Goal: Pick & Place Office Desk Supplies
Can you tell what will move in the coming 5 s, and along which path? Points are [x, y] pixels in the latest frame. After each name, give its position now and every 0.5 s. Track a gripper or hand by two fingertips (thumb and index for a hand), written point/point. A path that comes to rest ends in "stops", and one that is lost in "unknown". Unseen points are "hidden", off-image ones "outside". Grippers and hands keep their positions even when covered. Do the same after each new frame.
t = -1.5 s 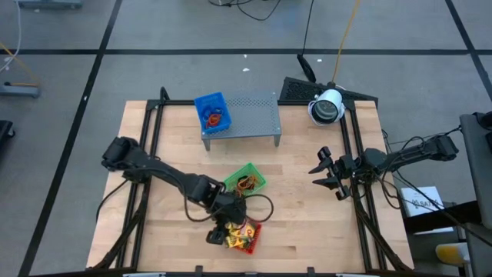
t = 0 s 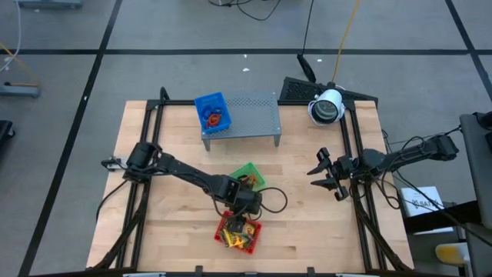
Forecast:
red basket with yellow packets: [238, 232] [236, 237] [234, 241] [245, 210] [256, 180] [267, 149] [252, 109] [257, 98] [253, 99] [249, 101] [246, 103]
human hand: outside outside outside outside outside outside [222, 275]/[227, 270] [222, 274]/[227, 242] [231, 261]/[232, 234] [234, 259]/[233, 233] [234, 259]/[234, 233]
robot's left gripper: [248, 210]/[245, 222] [244, 218]/[244, 219] [239, 227]/[239, 228] [243, 225]/[243, 225] [259, 196]/[259, 196] [267, 138]/[267, 138] [251, 98]/[252, 98] [254, 89]/[254, 89] [248, 90]/[248, 90] [240, 91]/[240, 92] [240, 91]/[242, 93]

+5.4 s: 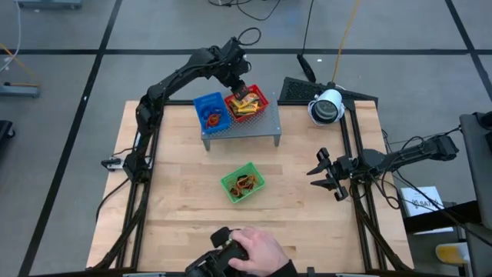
human hand: [230, 262]/[231, 234] [230, 275]/[224, 263] outside outside outside outside outside outside outside outside outside
robot's left gripper: [239, 85]/[243, 90] [245, 89]/[248, 94] [249, 120]/[250, 126] [246, 146]/[247, 153] [253, 181]/[257, 187] [252, 191]/[257, 196] [253, 191]/[257, 197] [252, 194]/[256, 200] [250, 194]/[254, 200] [255, 191]/[259, 198] [250, 183]/[253, 190]

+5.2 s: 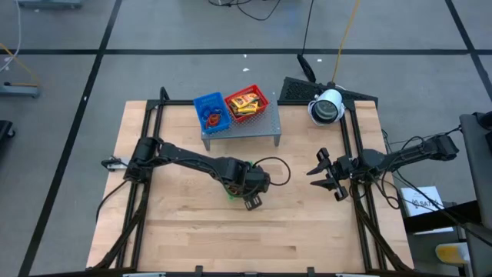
green basket with rubber bands: [243, 181] [243, 181] [243, 181] [244, 180] [248, 169] [258, 145] [258, 133] [259, 127] [258, 126] stops
robot's left gripper: [250, 185]/[253, 192] [249, 188]/[252, 195] [247, 191]/[250, 197] [248, 196]/[248, 197] [263, 177]/[263, 178] [265, 155]/[265, 155] [265, 146]/[265, 146] [267, 137]/[267, 137] [266, 137]/[266, 137] [264, 135]/[264, 135] [263, 133]/[263, 133]

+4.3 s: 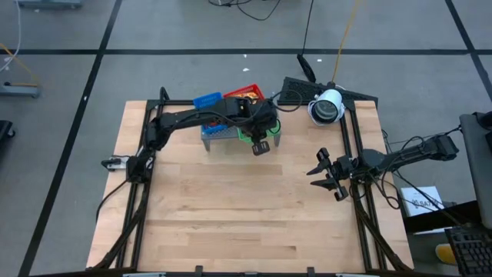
robot's left gripper: [264, 135]/[264, 135] [263, 133]/[263, 134] [262, 130]/[263, 131] [262, 129]/[263, 131] [262, 129]/[263, 132] [261, 126]/[264, 134] [261, 126]/[264, 134] [262, 127]/[265, 136] [262, 125]/[267, 139] [264, 127]/[269, 141] [267, 126]/[271, 140]

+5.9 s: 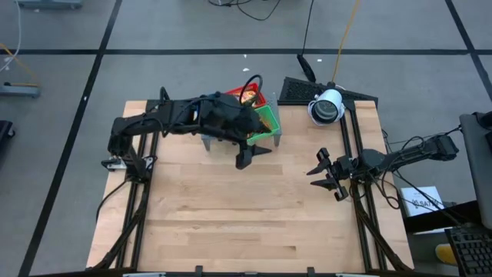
robot's left gripper: [271, 131]/[272, 150] [280, 148]/[280, 166] [264, 162]/[259, 181] [228, 168]/[224, 184] [210, 167]/[206, 182] [205, 164]/[201, 180] [199, 165]/[195, 180] stops

